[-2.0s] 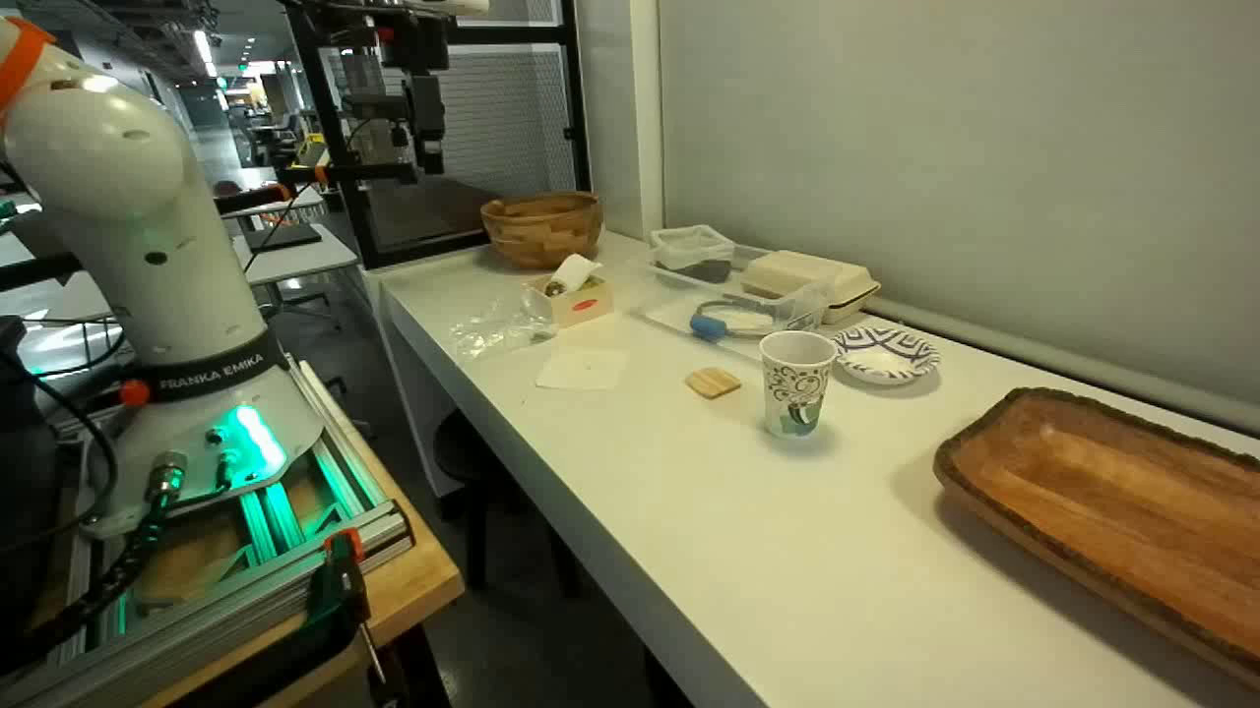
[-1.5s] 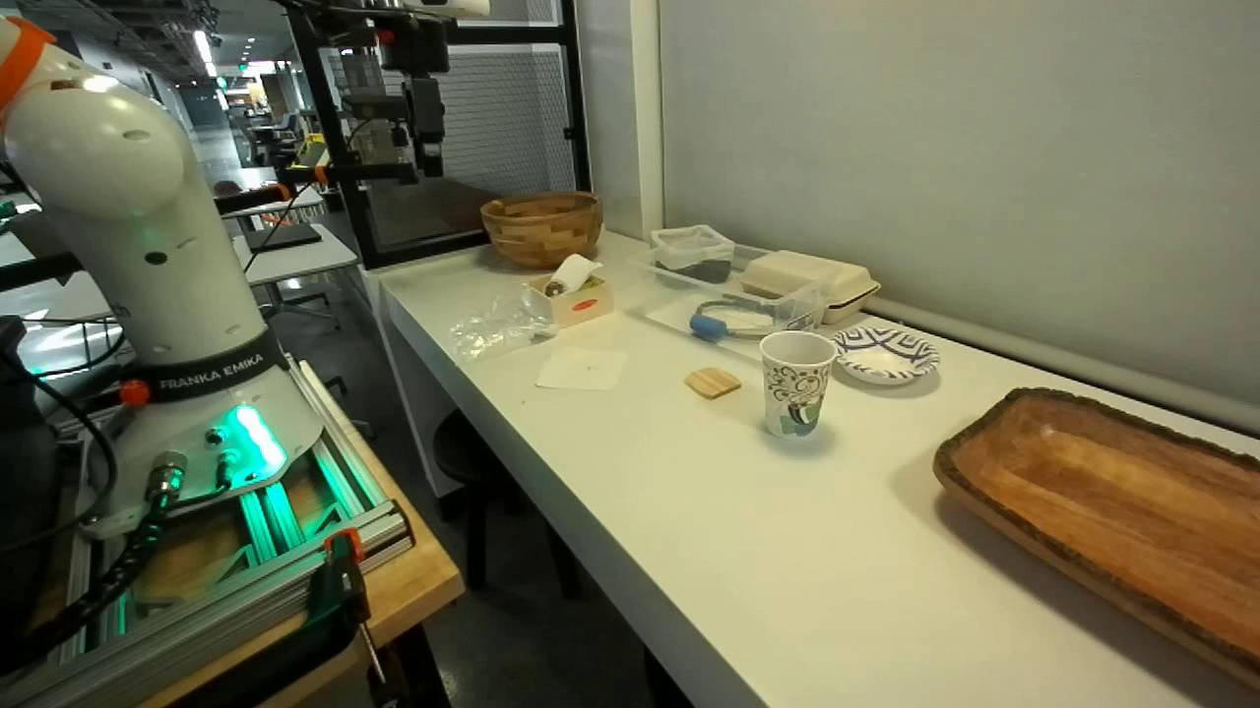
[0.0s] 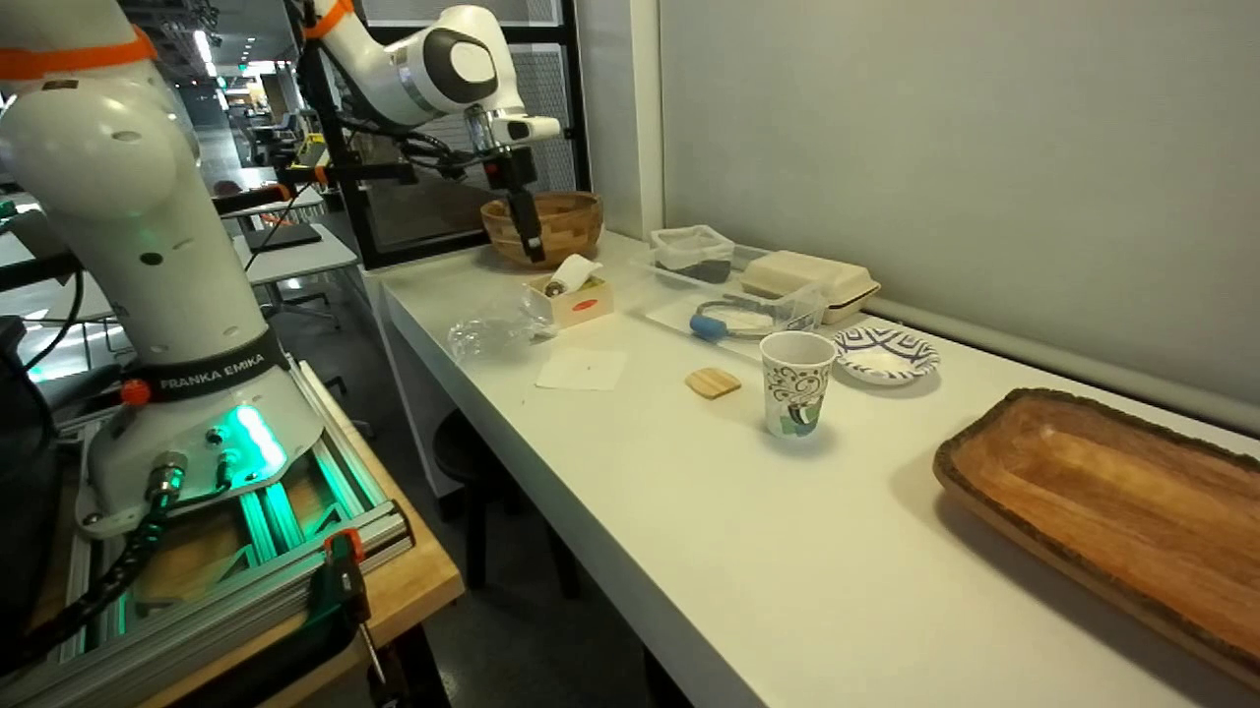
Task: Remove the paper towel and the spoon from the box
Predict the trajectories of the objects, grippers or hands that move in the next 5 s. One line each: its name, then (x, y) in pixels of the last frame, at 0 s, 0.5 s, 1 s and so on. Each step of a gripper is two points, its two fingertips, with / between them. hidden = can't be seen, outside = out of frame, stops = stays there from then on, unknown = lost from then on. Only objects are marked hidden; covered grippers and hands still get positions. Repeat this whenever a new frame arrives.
gripper: (540, 260)/(533, 254) (553, 263)/(544, 257) (555, 258)/(547, 250) (551, 267)/(545, 254) (558, 278)/(554, 269) stops

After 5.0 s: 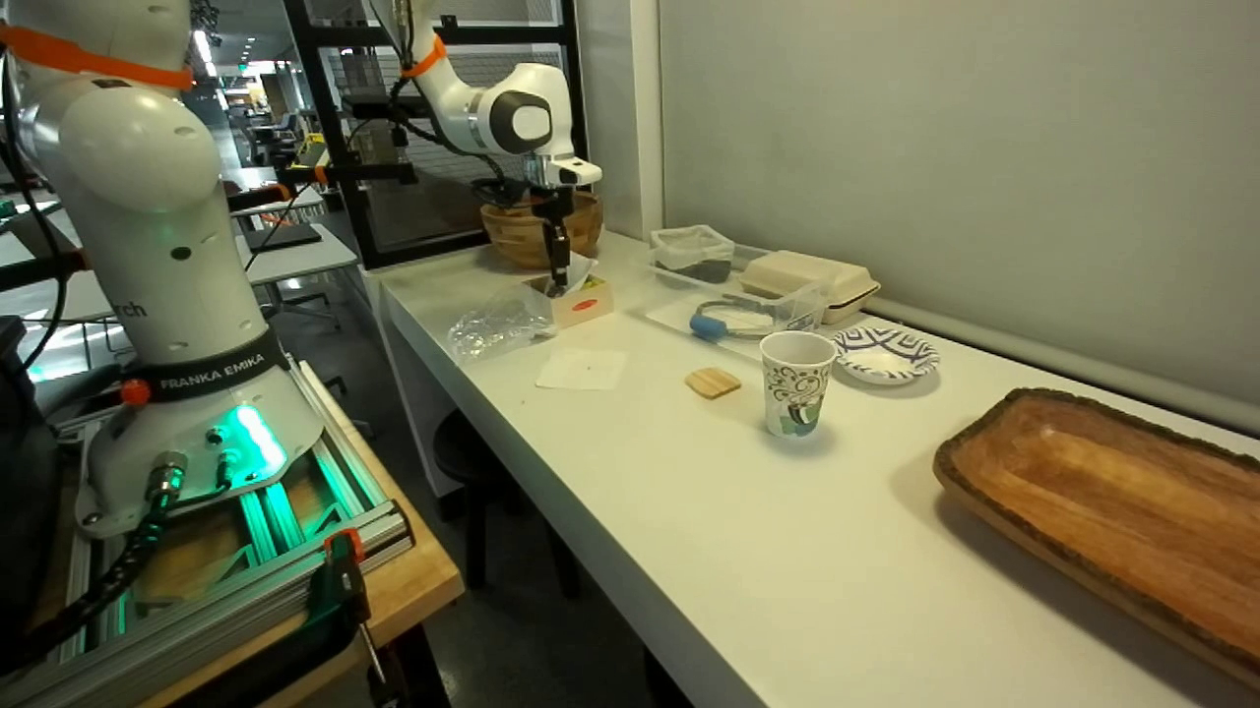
gripper: (563, 284)/(558, 278) (561, 289)/(558, 285) (561, 284)/(560, 283) (558, 265)/(558, 264) (558, 246)/(558, 246) (568, 267)/(562, 263) (574, 282)/(560, 275) (568, 289)/(557, 282) (565, 291)/(557, 284) (562, 287)/(560, 285) (565, 272)/(564, 272)

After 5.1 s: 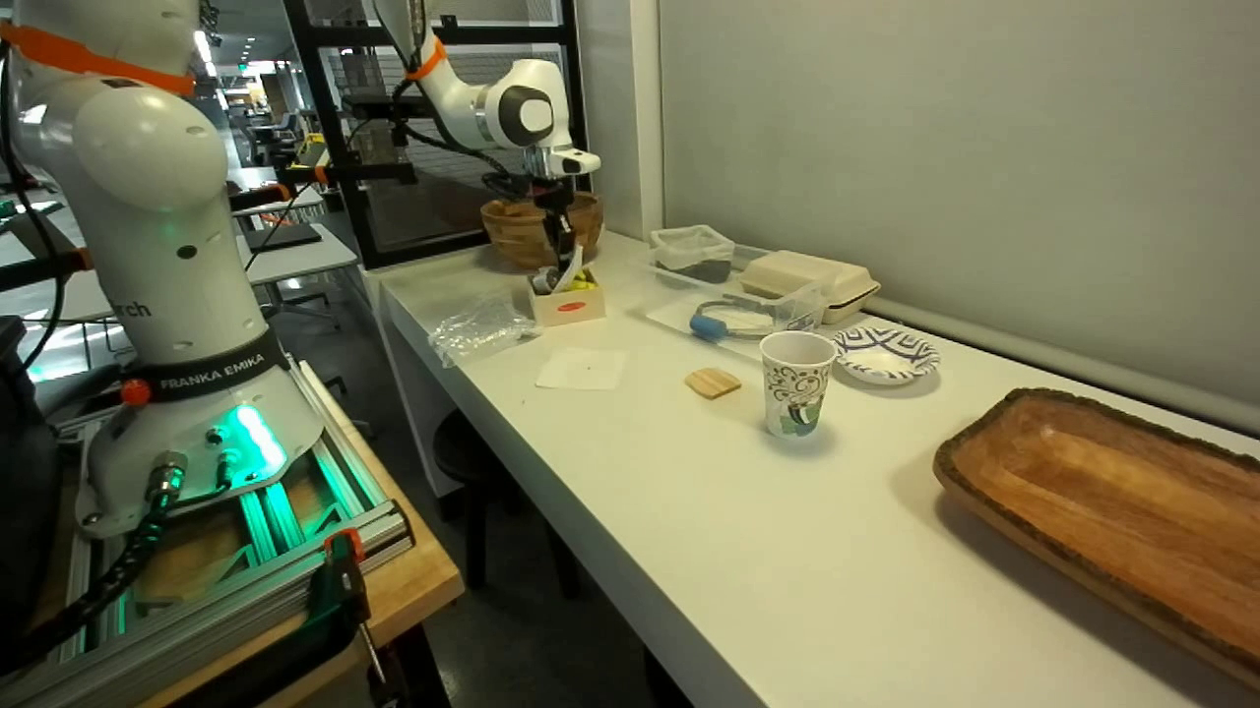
white paper towel: (563, 269) (586, 251) (609, 233) (651, 219) (679, 233) (701, 274) (746, 311) stops
small metallic ball: (551, 277) (577, 257) (603, 237) (651, 228) (678, 253) (682, 310) stops
gripper: (565, 269)/(565, 269) (574, 255)/(574, 254) (610, 229)/(609, 230) (668, 202)/(668, 202) (679, 229)/(678, 230) (664, 239)/(650, 241) (614, 228)/(593, 223) (603, 245)/(585, 237) (607, 243)/(588, 234) (600, 244)/(581, 226) (591, 251)/(573, 229)

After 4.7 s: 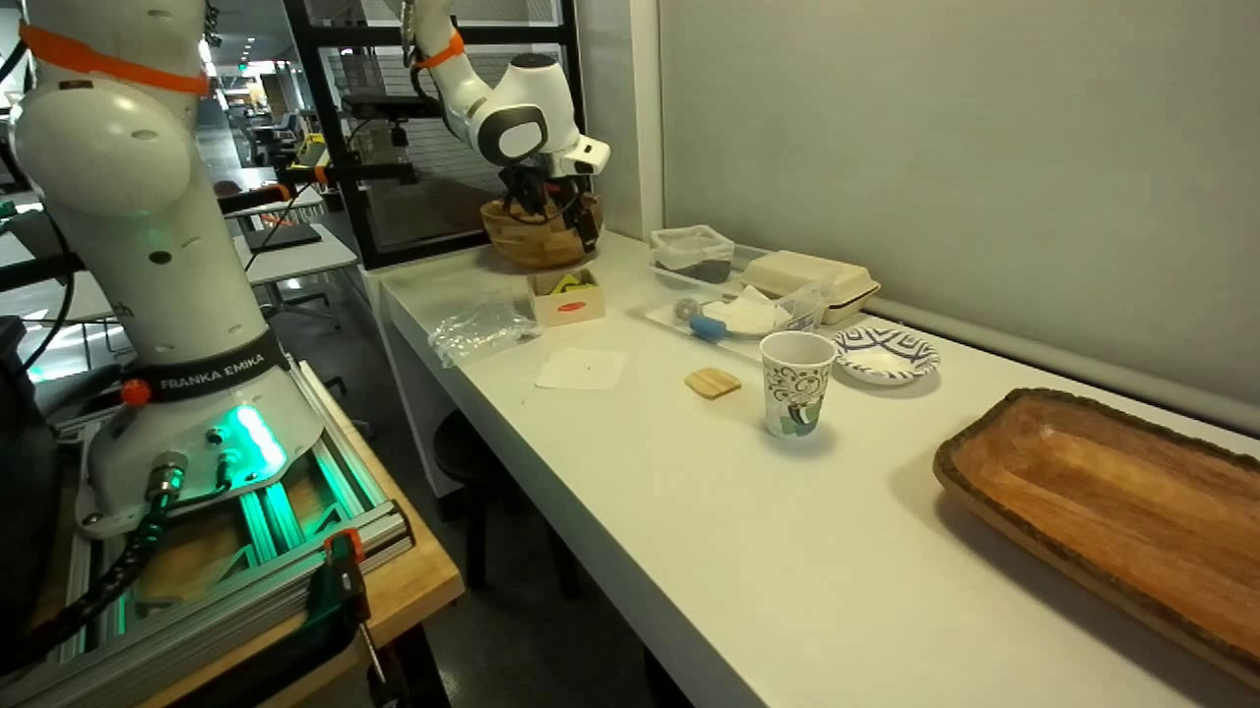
white plastic spoon: (563, 281) (563, 281) (563, 281) (563, 281) (563, 281) (563, 281) (559, 283) (556, 267) (552, 251) (544, 232) (565, 228)
gripper: (590, 249)/(571, 228) (592, 250)/(573, 229) (596, 253)/(575, 231) (599, 259)/(583, 243) (596, 268)/(584, 253) (596, 269)/(586, 258) (589, 265)/(588, 264) (585, 253)/(583, 252) (586, 232)/(585, 231) (578, 213)/(578, 211) (601, 206)/(601, 205)

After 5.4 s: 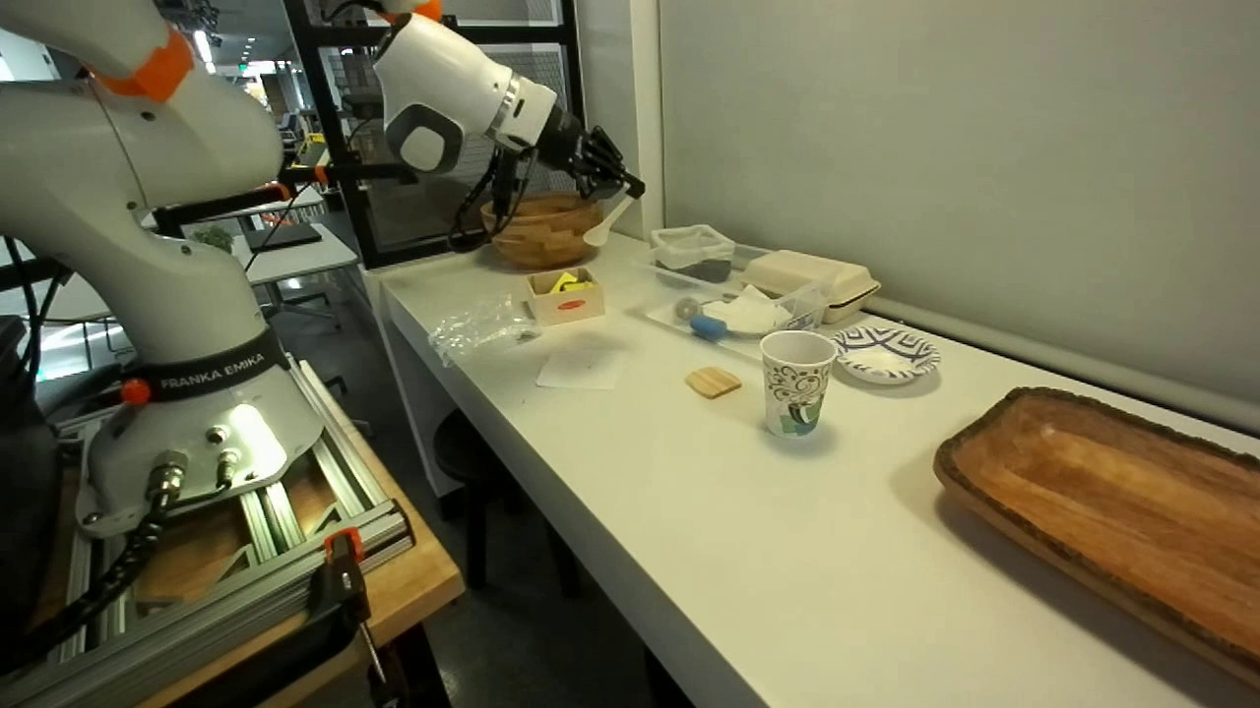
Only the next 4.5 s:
white plastic spoon: (608, 220) (596, 230) (584, 239) (573, 250) (573, 281) (578, 318) (592, 330) (606, 340) (596, 348) (596, 359)
gripper: (640, 194)/(640, 193) (648, 207)/(648, 206) (641, 208)/(641, 207) (611, 238)/(611, 236) (614, 277)/(614, 275) (619, 312)/(619, 310) (632, 335)/(632, 333) (650, 329)/(650, 327) (635, 339)/(635, 335) (634, 343)/(637, 313)

